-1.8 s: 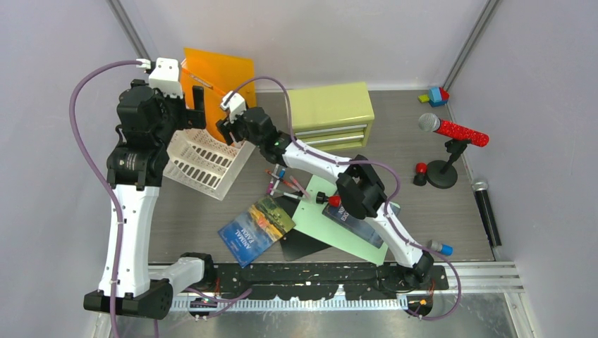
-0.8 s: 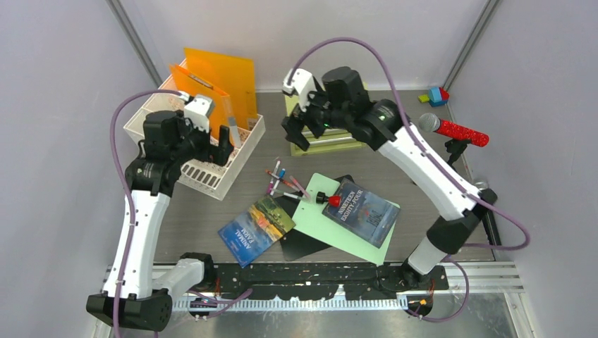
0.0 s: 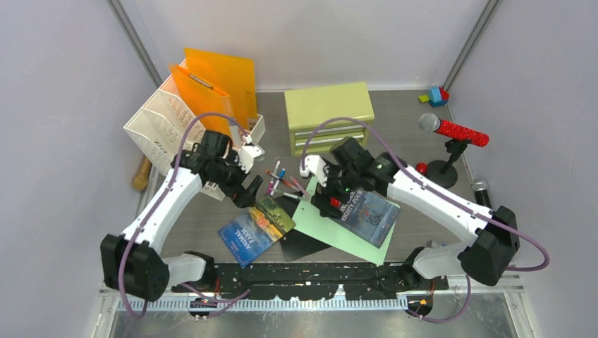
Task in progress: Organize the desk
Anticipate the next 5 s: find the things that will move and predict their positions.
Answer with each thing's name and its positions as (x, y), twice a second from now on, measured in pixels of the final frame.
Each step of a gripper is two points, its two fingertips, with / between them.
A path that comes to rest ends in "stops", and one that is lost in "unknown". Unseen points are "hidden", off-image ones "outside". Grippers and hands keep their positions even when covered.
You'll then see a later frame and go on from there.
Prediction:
blue and green Animal Farm book: (256, 230) (256, 230) (256, 230) (253, 230) (253, 227) (259, 216) (267, 206) (265, 197) (266, 194) stops
robot's left gripper: (239, 186)/(255, 204) (244, 198)/(261, 210) (246, 201)/(263, 212) (249, 202)/(266, 213) (249, 202)/(266, 212) (249, 183)/(266, 196) (221, 159)/(240, 180) (226, 182)/(238, 211) (243, 170)/(251, 199) (249, 183)/(251, 193) (250, 183)/(250, 186)
robot's right gripper: (321, 215)/(326, 188) (299, 239)/(294, 211) (294, 236)/(287, 213) (286, 224)/(280, 209) (286, 222)/(284, 219) (290, 216)/(290, 215) (300, 206)/(300, 205) (300, 195)/(300, 194) (298, 196)/(298, 195) (298, 194)/(298, 193) (291, 187)/(294, 175)

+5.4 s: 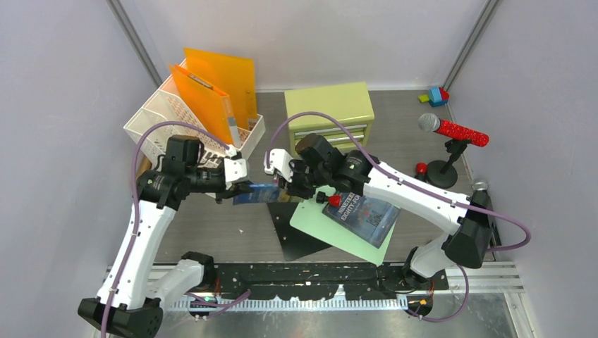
blue and green Animal Farm book: (267, 193) (281, 187) (288, 186) (285, 188) (268, 179) (237, 170) (219, 159) (212, 147) (203, 146) (194, 157) (190, 168)
robot's left gripper: (254, 187)/(255, 189) (249, 168)/(258, 197) (263, 161)/(271, 186) (271, 180)/(271, 181) (252, 171)/(252, 173) (225, 161)/(225, 164) (215, 138)/(214, 141) (204, 128)/(204, 130) (206, 131)/(205, 133) (195, 145)/(195, 147) (184, 158)/(184, 160)
robot's right gripper: (289, 192)/(290, 186) (302, 193)/(303, 190) (305, 192)/(305, 190) (306, 192)/(306, 190) (304, 190)/(308, 175) (306, 189)/(311, 174) stops

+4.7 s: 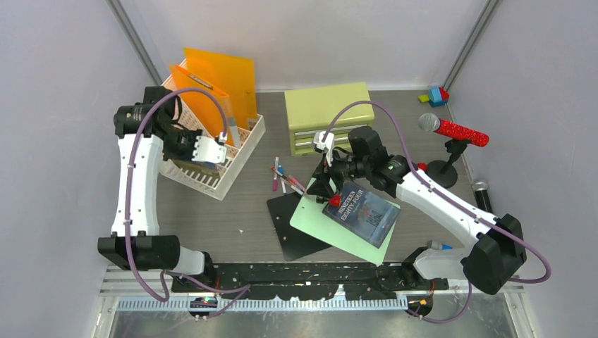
blue and green Animal Farm book: (195, 164) (185, 171) (179, 174) (178, 175) (176, 173) (174, 170) (171, 167) stops
robot's left gripper: (189, 152)/(188, 155) (179, 163)/(179, 165) (180, 167)/(179, 169) (178, 167)/(178, 169) (175, 164)/(174, 168) (176, 148)/(169, 172) (183, 138)/(187, 171) (227, 166)/(239, 195) (282, 179)/(286, 208) (322, 188)/(320, 213) (325, 194)/(324, 205)
robot's right gripper: (308, 191)/(313, 175) (308, 191)/(313, 175) (308, 191)/(312, 176) (308, 192)/(312, 177) (308, 193)/(312, 177) (308, 193)/(312, 178) (311, 195)/(317, 179) (336, 201)/(347, 180) (366, 209)/(380, 191) (373, 211)/(389, 194) (374, 215)/(391, 198)

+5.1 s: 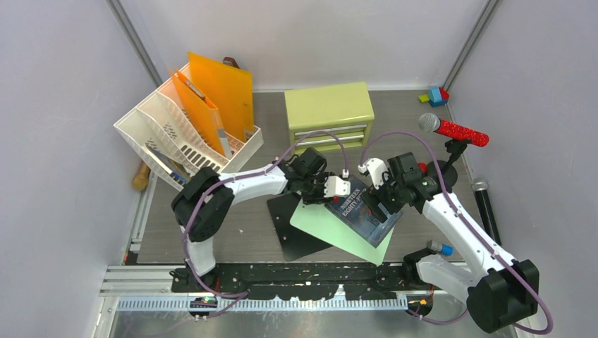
red and black stamp: (328, 198) hidden hidden hidden hidden (269, 184) stops
robot's left gripper: (322, 191)/(321, 202) (285, 176)/(287, 187) (268, 184)/(271, 195) (261, 183)/(265, 195) (261, 176)/(269, 199) (302, 170)/(313, 189) (325, 190)/(338, 198) (336, 196)/(347, 202) (338, 199)/(340, 200) (337, 198)/(337, 198) (326, 193)/(330, 196)
robot's right gripper: (374, 215)/(390, 198) (372, 218)/(388, 201) (369, 217)/(384, 201) (369, 217)/(384, 201) (371, 218)/(386, 201) (384, 225)/(397, 205) (396, 237)/(406, 215) (394, 232)/(403, 213) (398, 232)/(404, 220) (395, 235)/(406, 216) (381, 206)/(395, 187)

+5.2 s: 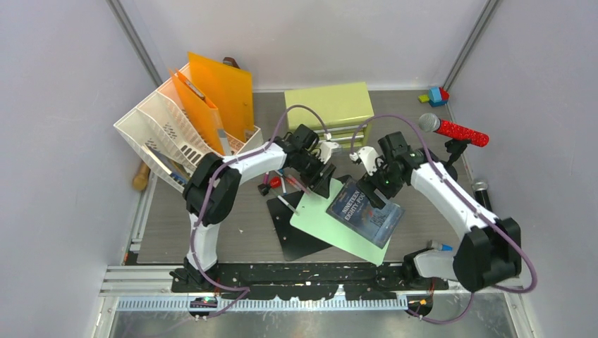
dark blue Nineteen Eighty-Four book: (364, 213) (364, 213) (363, 213) (361, 212) (360, 203) (360, 203) (361, 204) (360, 204) (359, 206) (357, 206) (350, 191)
robot's left gripper: (321, 188)/(329, 196) (304, 182)/(311, 195) (302, 189)/(308, 203) (302, 188)/(309, 203) (314, 189)/(322, 200) (324, 189)/(332, 198) (322, 187)/(331, 191) (327, 191)/(335, 193) (333, 195)/(338, 194) (335, 196)/(336, 195) (329, 182)/(331, 182)
robot's right gripper: (373, 205)/(388, 188) (364, 208)/(376, 193) (369, 200)/(372, 195) (368, 196)/(369, 195) (367, 187)/(368, 186) (368, 187)/(368, 186) (368, 190)/(368, 189) (366, 189)/(367, 188) (365, 191)/(365, 191) (364, 193)/(370, 188) (358, 183)/(374, 168)

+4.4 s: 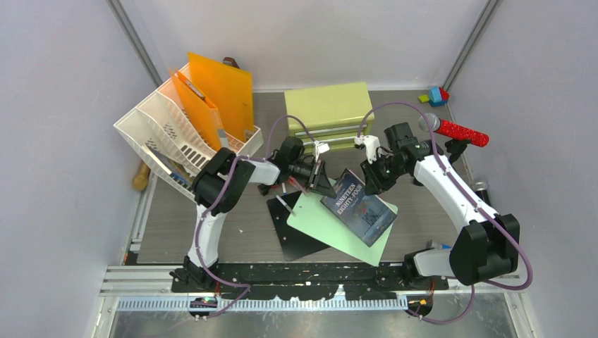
dark blue Nineteen Eighty-Four book: (358, 207) (351, 193) (344, 174) (338, 142) (337, 139) (337, 142) (333, 155) (322, 176) (314, 191) stops
robot's left gripper: (335, 195)/(336, 195) (330, 186)/(332, 186) (323, 166)/(325, 165) (315, 136)/(316, 134) (316, 136)/(317, 133) (308, 137)/(311, 131) (272, 121)/(284, 133) (264, 133)/(274, 160) (294, 152)/(294, 184) (304, 167)/(302, 183) (307, 181)/(306, 185)
robot's right gripper: (365, 193)/(368, 191) (359, 184)/(375, 170) (341, 181)/(354, 159) (328, 178)/(340, 153) (338, 165)/(347, 145) (341, 149)/(343, 144) (345, 161)/(348, 156) (330, 183)/(332, 178) (324, 195)/(325, 190) stops

